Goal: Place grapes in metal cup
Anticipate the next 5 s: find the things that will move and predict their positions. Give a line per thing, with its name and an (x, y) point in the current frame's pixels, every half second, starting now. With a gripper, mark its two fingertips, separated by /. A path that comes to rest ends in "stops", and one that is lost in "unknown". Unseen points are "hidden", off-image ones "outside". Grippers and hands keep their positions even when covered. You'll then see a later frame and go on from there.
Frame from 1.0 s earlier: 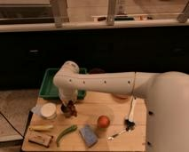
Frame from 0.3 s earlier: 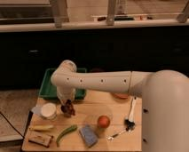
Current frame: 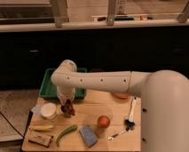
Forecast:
robot's right gripper: (71, 102)/(59, 108) (75, 100)/(55, 109) (75, 100)/(55, 109) stops

